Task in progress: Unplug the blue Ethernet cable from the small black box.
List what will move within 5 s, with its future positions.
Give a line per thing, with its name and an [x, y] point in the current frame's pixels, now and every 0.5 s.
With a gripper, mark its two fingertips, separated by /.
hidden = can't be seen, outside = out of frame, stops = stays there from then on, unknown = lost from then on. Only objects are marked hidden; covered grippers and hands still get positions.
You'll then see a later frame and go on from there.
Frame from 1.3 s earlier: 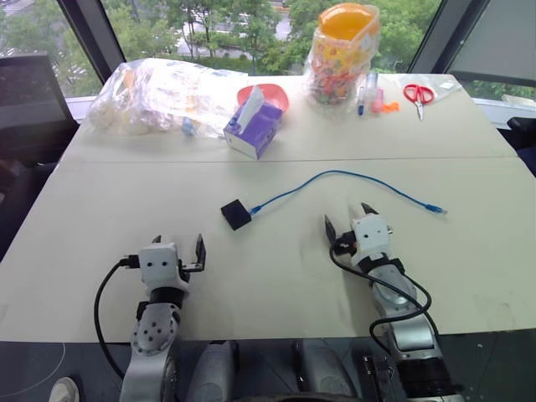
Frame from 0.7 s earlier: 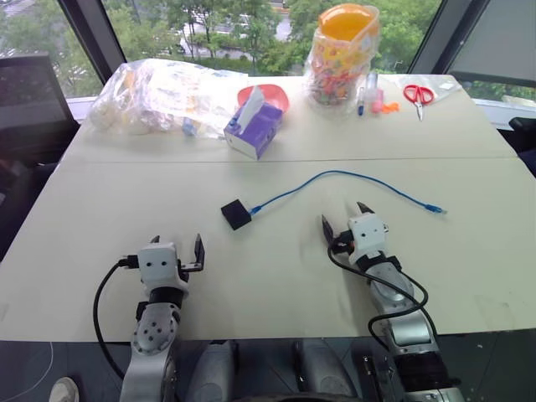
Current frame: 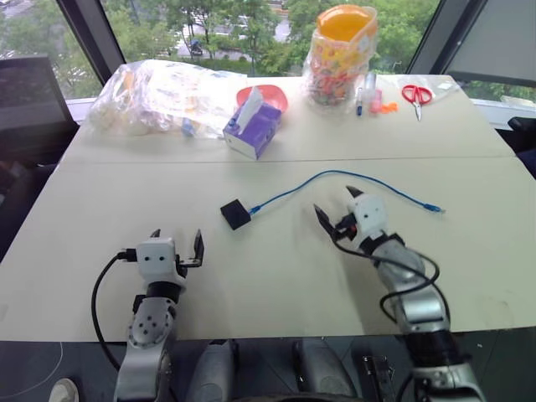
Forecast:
small black box: [236, 214] [235, 208] [233, 202] [233, 200] [238, 198] [234, 208] [224, 224] [225, 232] [228, 234] stops
blue Ethernet cable: [345, 180] [344, 180] [344, 181] [344, 182] [345, 185] [342, 202] [336, 226] [334, 232] stops
left gripper: [160, 229]/[199, 229] [152, 223]/[191, 227] [143, 217]/[182, 226] [146, 211]/[182, 229] [180, 198]/[203, 236] [198, 188]/[209, 233] [217, 196]/[226, 242] [227, 203]/[237, 251] [232, 217]/[238, 246] [233, 230]/[236, 244] [231, 229]/[234, 244]
right gripper: [314, 203]/[346, 185] [293, 205]/[314, 191] [272, 206]/[282, 197] [256, 209]/[258, 204] [265, 208]/[267, 202] [269, 216]/[271, 210] [264, 232]/[267, 225] [264, 238]/[267, 231] [265, 237]/[267, 230] [267, 224]/[265, 212] [269, 196]/[260, 167]

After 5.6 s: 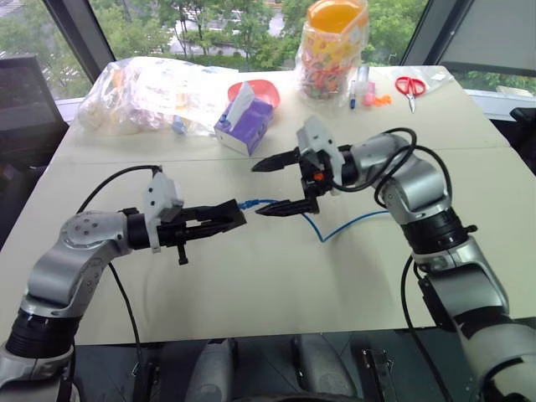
small black box: [228, 214] [227, 213] [226, 211] [231, 222] [233, 221] [233, 217] [234, 215] [234, 214] [231, 211] [227, 209] [239, 198]
blue Ethernet cable: [331, 226] [330, 226] [329, 225] [332, 229] [333, 229] [333, 228] [333, 227] [333, 227] [336, 221] [340, 214] [346, 212]
left gripper: [232, 209]/[235, 223] [231, 207]/[235, 221] [231, 205]/[234, 219] [235, 215]/[238, 230] [237, 213]/[240, 228] [238, 209]/[241, 224] [238, 207]/[241, 222] [238, 207]/[241, 222] [234, 205]/[238, 219] [230, 202]/[234, 215] [241, 192]/[246, 204]
right gripper: [255, 212]/[250, 170] [250, 209]/[248, 182] [246, 206]/[246, 193] [251, 218]/[251, 211] [255, 220]/[252, 208] [253, 223]/[246, 199] [251, 213]/[248, 201] [250, 210]/[249, 202] [265, 187]/[264, 181] [282, 159]/[282, 155] [297, 136]/[304, 130]

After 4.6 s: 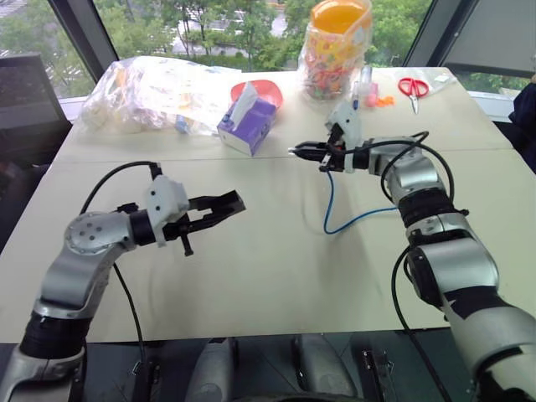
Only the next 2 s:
small black box: [227, 204] [242, 196] [258, 188] stops
left gripper: [230, 198]/[234, 211] [244, 191]/[249, 202] [257, 184]/[263, 193] [257, 182]/[273, 205] [221, 189]/[241, 209]
right gripper: [292, 152]/[293, 148] [299, 132]/[307, 125] [305, 111]/[321, 102] [297, 124]/[313, 115] [306, 159]/[320, 142]

